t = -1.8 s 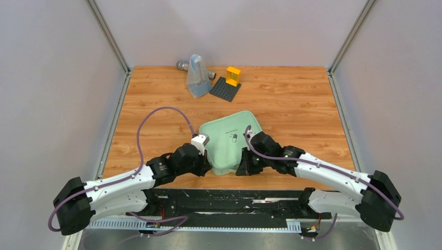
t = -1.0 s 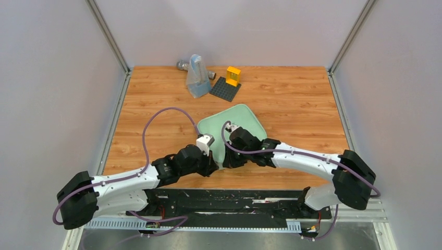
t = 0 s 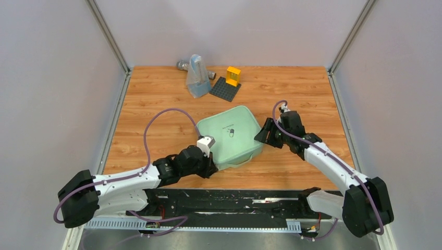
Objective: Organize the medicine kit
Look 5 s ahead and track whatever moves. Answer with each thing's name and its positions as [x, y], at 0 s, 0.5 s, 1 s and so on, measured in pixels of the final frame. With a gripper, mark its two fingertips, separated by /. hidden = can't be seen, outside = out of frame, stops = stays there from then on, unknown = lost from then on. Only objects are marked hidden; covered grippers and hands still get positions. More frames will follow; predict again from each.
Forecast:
mint green medicine case: [231, 137] [231, 136] [228, 137] [225, 138] [219, 140] [215, 140] [213, 141] [212, 141] [210, 142] [208, 144] [203, 148]
robot's right gripper: [255, 138]/[264, 141] [250, 147]/[257, 150] [254, 132]/[268, 137] [245, 139]/[254, 141] [240, 149]/[248, 150] [231, 159]/[239, 159] [236, 155]/[242, 155] [229, 158]/[234, 159] [230, 157]/[235, 158] [240, 153]/[244, 153] [239, 159]/[240, 159]

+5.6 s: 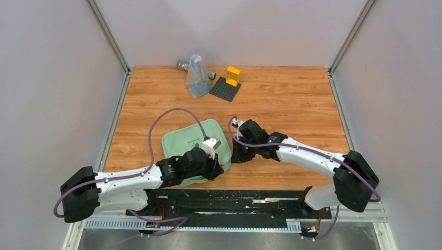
mint green medicine case: [197, 152] [193, 152] [189, 151] [200, 149] [223, 145] [230, 144] [229, 139] stops
robot's left gripper: [224, 171]/[224, 171] [213, 174]/[213, 174] [210, 175]/[210, 175] [212, 178]/[212, 178] [223, 175]/[223, 175] [223, 170]/[229, 174] [216, 163]/[223, 169] [216, 162]/[218, 164] [219, 163]/[221, 165] stops
robot's right gripper: [232, 160]/[233, 160] [220, 123]/[230, 122] [201, 124]/[210, 122] [215, 127]/[217, 127] [253, 133]/[256, 133] [254, 140]/[266, 141] [250, 139]/[262, 140] [248, 140]/[258, 141] [247, 140]/[258, 142] [247, 142]/[257, 143] [243, 177]/[244, 176]

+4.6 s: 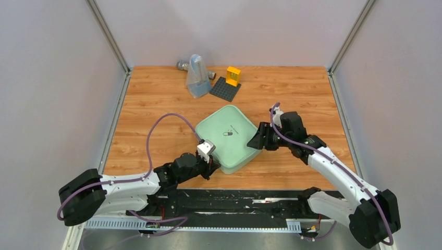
mint green medicine case: [229, 139] [227, 140] [214, 141] [209, 147] [206, 150] [206, 150] [207, 147] [209, 144] [210, 141] [212, 139] [213, 136]
robot's left gripper: [220, 165]/[220, 165] [218, 166]/[218, 166] [228, 170]/[228, 170] [228, 176]/[228, 176] [221, 178]/[221, 178] [214, 177]/[214, 177] [217, 161]/[217, 161] [219, 159]/[219, 159] [221, 162]/[221, 162] [227, 166]/[227, 166] [224, 167]/[225, 167]
robot's right gripper: [248, 145]/[255, 145] [244, 178]/[245, 178] [238, 167]/[239, 167] [238, 131]/[250, 131] [214, 130]/[223, 127] [237, 132]/[239, 131] [255, 137]/[265, 138] [250, 148]/[252, 148] [232, 170]/[233, 170] [236, 165]/[236, 165] [234, 161]/[236, 160]

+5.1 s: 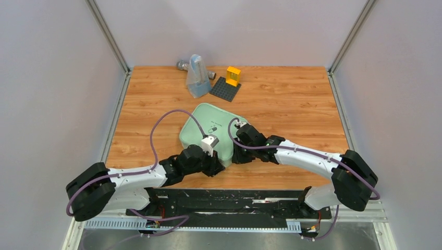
robot's left gripper: [224, 167]/[225, 168] [222, 165]/[227, 168] [207, 161]/[220, 166] [210, 165]/[221, 170] [214, 161]/[224, 165] [217, 160]/[222, 162] [219, 160]/[224, 162] [223, 161]/[226, 162] stops
robot's right gripper: [233, 160]/[235, 160] [233, 156]/[235, 156] [233, 152]/[237, 152] [234, 150]/[239, 150] [234, 150]/[239, 150] [234, 150]/[239, 150] [235, 150]/[239, 150] [235, 151]/[239, 151] [235, 151]/[239, 151] [235, 151]/[239, 151] [244, 140]/[248, 140]

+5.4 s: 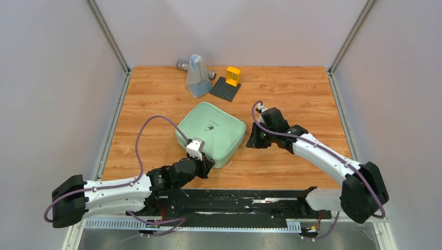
mint green medicine case: [211, 135] [207, 139] [203, 144] [199, 148] [195, 152] [198, 149] [202, 145] [205, 142] [209, 138] [213, 134] [215, 133]
robot's left gripper: [214, 162]/[214, 162] [226, 168]/[226, 168] [217, 172]/[217, 172] [215, 173]/[215, 173] [216, 178]/[216, 178] [207, 166]/[207, 166] [205, 157]/[205, 157] [208, 160]/[208, 160] [214, 163]/[214, 163] [208, 164]/[208, 164] [194, 158]/[194, 158]
robot's right gripper: [247, 146]/[247, 146] [226, 149]/[226, 149] [217, 117]/[226, 116] [185, 132]/[195, 127] [216, 129]/[217, 129] [251, 144]/[255, 145] [254, 148]/[255, 149] [223, 166]/[224, 166] [222, 160]/[223, 160] [233, 116]/[245, 116] [234, 136]/[241, 134]

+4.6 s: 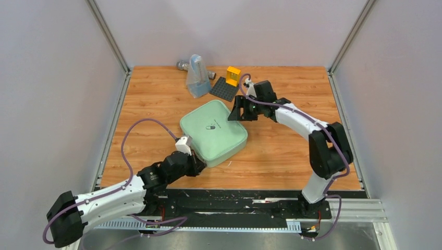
mint green medicine case: [213, 133] [216, 133] [218, 133] [218, 130] [218, 127] [218, 127] [217, 127] [216, 126] [215, 124] [217, 124] [219, 125]
robot's left gripper: [206, 164]/[206, 164] [192, 156]/[192, 156] [190, 151]/[190, 151] [189, 145]/[189, 145] [186, 138]/[186, 138] [186, 138]/[186, 138] [185, 137]/[185, 137] [185, 137]/[185, 137] [186, 140]/[186, 140] [195, 152]/[195, 152] [216, 158]/[216, 158]
robot's right gripper: [229, 119]/[240, 119] [234, 141]/[242, 138] [240, 155]/[249, 148] [240, 153]/[246, 147] [236, 148]/[238, 143] [235, 150]/[235, 145] [232, 150]/[232, 148] [231, 150]/[231, 149] [232, 148]/[232, 148] [241, 143]/[241, 142] [230, 155]/[230, 154]

